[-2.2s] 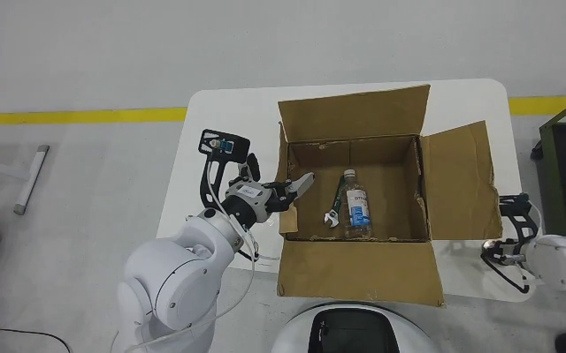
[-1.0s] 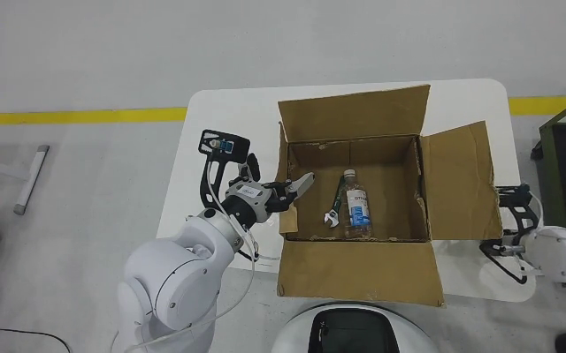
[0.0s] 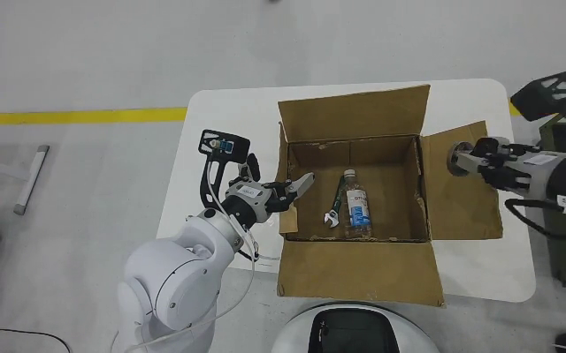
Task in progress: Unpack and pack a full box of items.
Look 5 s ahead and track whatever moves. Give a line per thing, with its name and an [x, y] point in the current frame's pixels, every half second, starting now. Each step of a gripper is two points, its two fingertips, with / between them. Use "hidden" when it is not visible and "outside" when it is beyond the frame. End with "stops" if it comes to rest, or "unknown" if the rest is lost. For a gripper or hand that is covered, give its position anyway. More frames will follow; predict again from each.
round metal flange: [461, 159] [399, 176] [337, 193] [331, 190] [326, 188] [321, 185] [321, 185] [321, 185] [321, 185] hidden hidden
robot's left gripper: [252, 162]/[315, 178] [252, 162]/[315, 178] [252, 162]/[315, 178] [252, 162]/[315, 178] [252, 162]/[315, 178] [252, 162]/[315, 178] [252, 162]/[315, 179] [236, 164]/[280, 169] [307, 175]/[307, 175] [335, 190]/[336, 191] [306, 180]/[351, 205]
robot's right gripper: [461, 158]/[468, 156] [363, 198]/[369, 195] [319, 198]/[347, 189] [365, 149]/[371, 148] [536, 114]/[536, 114] [456, 171]/[456, 172] [405, 195]/[405, 195] [426, 154]/[427, 154] [445, 111]/[445, 112] [418, 96]/[418, 97] [406, 111]/[406, 112]

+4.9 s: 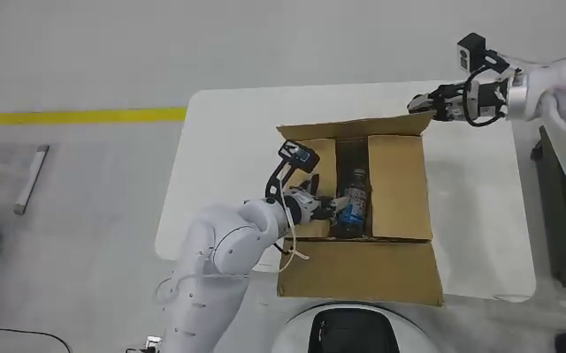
robot's left gripper: [313, 181]/[351, 202] [277, 195]/[329, 225] [277, 195]/[330, 225] [214, 206]/[265, 239] [225, 249]/[267, 289] [253, 232]/[296, 281] [258, 199]/[309, 242] [259, 186]/[311, 219] [256, 186]/[308, 217] [254, 190]/[307, 220] [253, 191]/[306, 221]
robot's right gripper: [407, 106]/[407, 107] [395, 146]/[395, 146] [390, 163]/[390, 163] [382, 160]/[382, 160] [379, 164]/[379, 164] [376, 164]/[376, 164] [383, 150]/[383, 150] [392, 116]/[392, 116] [355, 160]/[355, 160] [354, 158]/[354, 158] [355, 166]/[356, 165]

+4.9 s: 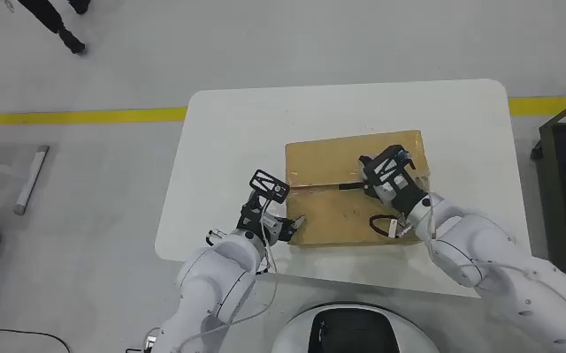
robot's left gripper: [254, 191]/[306, 221] [242, 191]/[297, 219] [225, 194]/[282, 215] [229, 194]/[285, 216] [230, 186]/[285, 208] [223, 174]/[279, 193] [221, 150]/[283, 171] [259, 146]/[317, 176] [290, 145]/[345, 179] [322, 146]/[373, 184] [363, 146]/[410, 190]
robot's right gripper: [357, 161]/[358, 161] [352, 170]/[353, 170] [353, 168]/[353, 168] [352, 172]/[353, 172] [353, 174]/[354, 174] [349, 174]/[350, 174] [353, 169]/[354, 169] [401, 147]/[401, 147] [479, 148]/[479, 148] [509, 157]/[510, 157] [533, 167]/[534, 167]

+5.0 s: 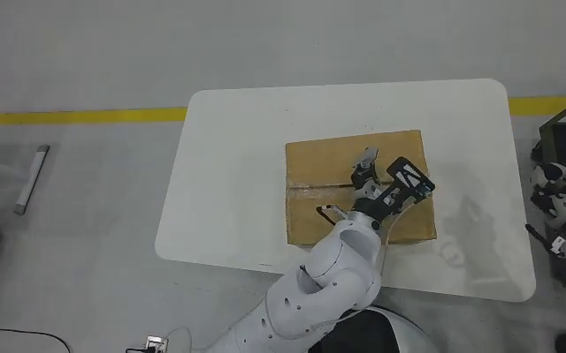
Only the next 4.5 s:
robot's left gripper: [363, 146]/[410, 190] [327, 135]/[386, 171] [151, 175]/[230, 177] [120, 196]/[198, 190] [137, 187]/[212, 190] [149, 183]/[222, 190] [170, 175]/[239, 187] [179, 170]/[246, 184] [181, 169]/[249, 183] [186, 169]/[254, 183]
robot's right gripper: [533, 167]/[534, 167] [520, 154]/[520, 154] [406, 146]/[406, 145] [288, 174]/[288, 174] [299, 179]/[300, 179] [327, 175]/[327, 174] [356, 176]/[356, 175] [396, 168]/[397, 168] [469, 148]/[469, 148] [483, 153]/[507, 149]

